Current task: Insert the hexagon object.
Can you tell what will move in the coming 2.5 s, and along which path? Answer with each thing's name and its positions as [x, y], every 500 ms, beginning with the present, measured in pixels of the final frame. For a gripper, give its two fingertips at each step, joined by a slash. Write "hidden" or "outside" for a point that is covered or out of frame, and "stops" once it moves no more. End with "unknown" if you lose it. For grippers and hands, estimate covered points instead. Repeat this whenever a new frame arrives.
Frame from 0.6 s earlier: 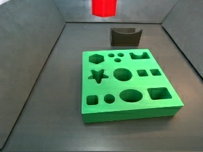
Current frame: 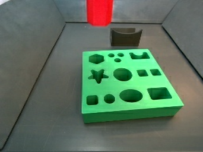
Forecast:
red hexagonal peg: [100, 6] [98, 18] [97, 30] [96, 41] [99, 50] [97, 58]
robot gripper: outside outside outside [93, 33]/[104, 39] [96, 43]/[107, 49] [95, 53]/[104, 59]

